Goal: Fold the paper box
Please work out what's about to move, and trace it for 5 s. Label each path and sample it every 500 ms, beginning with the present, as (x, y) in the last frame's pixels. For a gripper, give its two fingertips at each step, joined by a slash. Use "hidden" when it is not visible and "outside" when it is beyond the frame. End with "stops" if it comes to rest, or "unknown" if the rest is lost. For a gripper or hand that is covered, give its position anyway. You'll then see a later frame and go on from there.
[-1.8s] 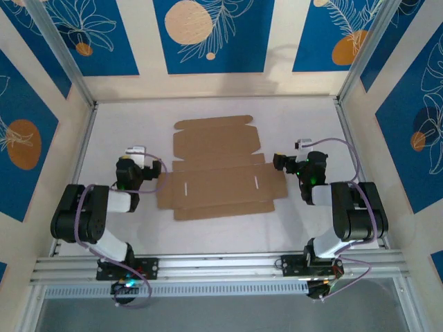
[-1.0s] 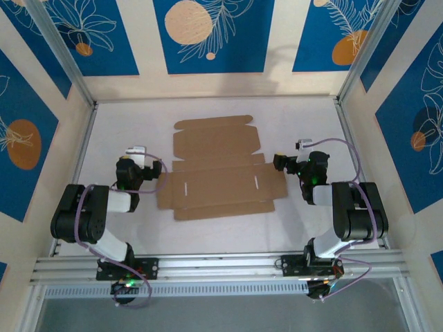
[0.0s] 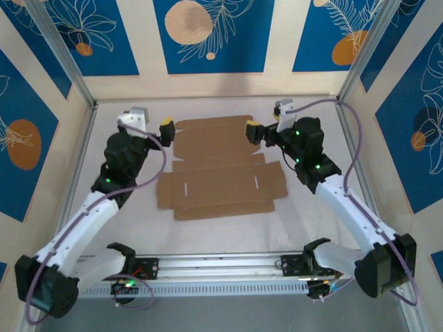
brown cardboard box blank: (220, 171) (220, 171) (220, 170) (216, 165) (215, 155) (216, 154) (217, 155) (220, 160) (223, 163) (226, 163) (228, 164)
robot's left gripper: (139, 115)/(167, 118) (168, 171)/(188, 164) (197, 193)/(200, 192) (196, 176)/(197, 176) (208, 149)/(211, 148) (189, 130)/(206, 125) (190, 175)/(194, 173) (189, 162)/(195, 159) (198, 158)/(210, 154) (166, 142)/(184, 135) (169, 154)/(184, 146)
robot's right gripper: (251, 121)/(275, 113) (261, 126)/(278, 130) (268, 155)/(275, 157) (274, 174)/(276, 175) (249, 192)/(252, 192) (232, 149)/(238, 151) (254, 150)/(255, 150) (259, 170)/(259, 170) (246, 161)/(247, 161) (233, 167)/(234, 167) (241, 169)/(241, 169)

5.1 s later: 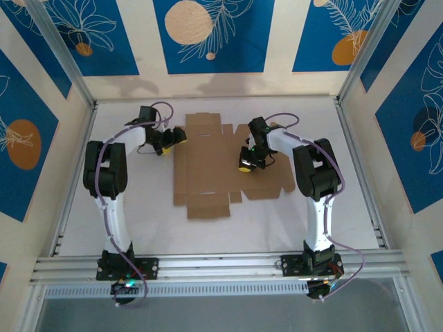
brown cardboard box blank: (228, 164) (236, 165) (242, 166) (244, 166) (244, 166) (244, 166) (244, 166) (244, 166) (242, 163) (240, 160) (236, 161)
robot's left gripper: (172, 149)/(185, 140) (180, 144)/(186, 136) (189, 139)/(190, 132) (191, 140)/(191, 133) (198, 139)/(198, 131) (175, 145)/(184, 137) (180, 160)/(194, 152) (195, 160)/(209, 153) (201, 149)/(206, 141) (204, 144)/(205, 143) (209, 129)/(210, 130)
robot's right gripper: (241, 169)/(241, 169) (242, 170)/(242, 170) (244, 168)/(244, 169) (258, 162)/(258, 162) (258, 167)/(259, 167) (270, 161)/(270, 162) (268, 167)/(269, 167) (267, 167)/(268, 167) (267, 167)/(267, 167) (262, 163)/(263, 164) (261, 110)/(266, 112)

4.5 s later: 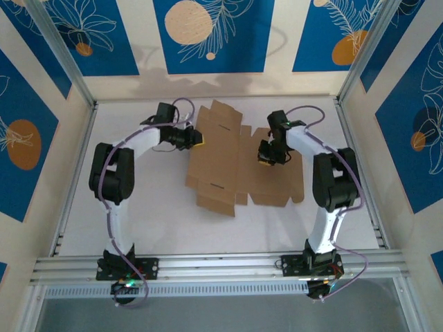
brown cardboard box blank: (240, 160) (236, 161) (232, 161) (228, 162) (223, 159) (222, 158) (222, 158) (223, 160) stops
robot's left gripper: (204, 143)/(205, 142) (209, 130)/(210, 130) (209, 122)/(209, 122) (221, 116)/(221, 117) (230, 119)/(230, 119) (230, 119)/(230, 119) (231, 124)/(231, 124) (232, 126)/(232, 126) (232, 128)/(232, 128) stops
robot's right gripper: (262, 162)/(263, 162) (262, 110)/(267, 112) (268, 145)/(273, 148) (270, 135)/(275, 139) (279, 106)/(285, 114) (272, 116)/(282, 126) (266, 116)/(276, 127) (252, 118)/(261, 128) (252, 122)/(256, 131) (256, 122)/(261, 133) (275, 136)/(278, 139)

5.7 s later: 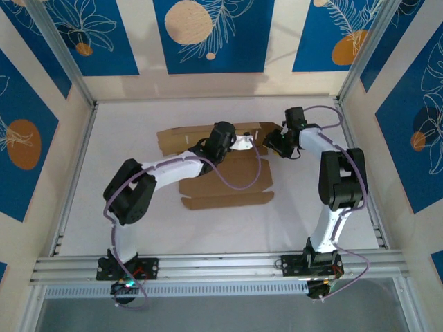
brown cardboard box blank: (223, 163) (223, 164) (223, 164) (222, 165) (220, 165) (218, 166) (215, 167) (217, 171) (216, 171) (219, 169) (220, 169)
robot's left gripper: (230, 127)/(230, 127) (228, 127)/(228, 127) (228, 128)/(228, 128) (228, 129)/(228, 129) (226, 129)/(226, 129) (224, 129)/(225, 129) (221, 128)/(221, 128) (220, 128)/(220, 128) (221, 128)/(221, 128) (222, 127)/(222, 128) (226, 129)/(226, 129)
robot's right gripper: (265, 145)/(273, 151) (274, 153)/(274, 153) (265, 142)/(265, 143) (265, 142)/(270, 147) (259, 143)/(269, 150) (253, 142)/(262, 150) (251, 144)/(257, 152) (248, 144)/(252, 152) (242, 151)/(246, 158) (251, 143)/(257, 152) (272, 129)/(281, 134)

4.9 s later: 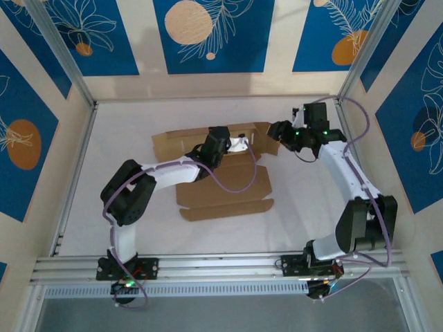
robot's left gripper: (225, 129)/(226, 129) (229, 129)/(229, 129) (229, 130)/(229, 131) (230, 130)/(230, 130) (229, 130)/(229, 130) (229, 130)/(229, 130) (228, 136)/(228, 136) (229, 139)/(229, 139) stops
robot's right gripper: (269, 133)/(277, 139) (272, 131)/(285, 128) (270, 135)/(281, 131) (278, 133)/(294, 128) (265, 142)/(271, 141) (256, 144)/(263, 145) (253, 149)/(263, 150) (260, 142)/(270, 146) (267, 154)/(278, 150) (263, 160)/(272, 150) (254, 158)/(263, 146)

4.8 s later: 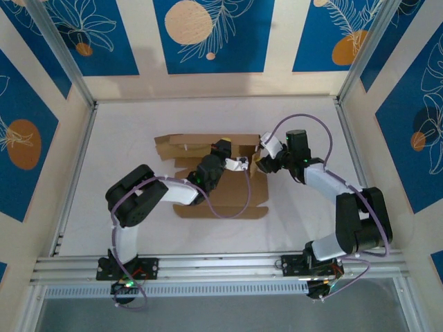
brown cardboard box blank: (216, 175) (215, 175) (215, 176) (213, 179) (211, 183) (210, 186) (209, 188) (209, 189) (208, 186) (206, 183) (205, 181)
robot's left gripper: (229, 140)/(229, 140) (228, 141)/(228, 141) (228, 142)/(228, 142) (227, 142)/(227, 142) (224, 145)/(224, 145) (223, 146)/(223, 146) (223, 147)/(223, 147) (221, 147)/(221, 147) (218, 146)/(218, 146) (216, 146)/(216, 146) (214, 146)/(214, 146)
robot's right gripper: (258, 160)/(268, 149) (252, 156)/(262, 144) (250, 154)/(257, 145) (248, 153)/(256, 147) (246, 157)/(254, 153) (242, 161)/(253, 156) (243, 165)/(253, 160) (245, 163)/(252, 160) (242, 155)/(248, 153) (243, 151)/(247, 150) (243, 148)/(246, 148)

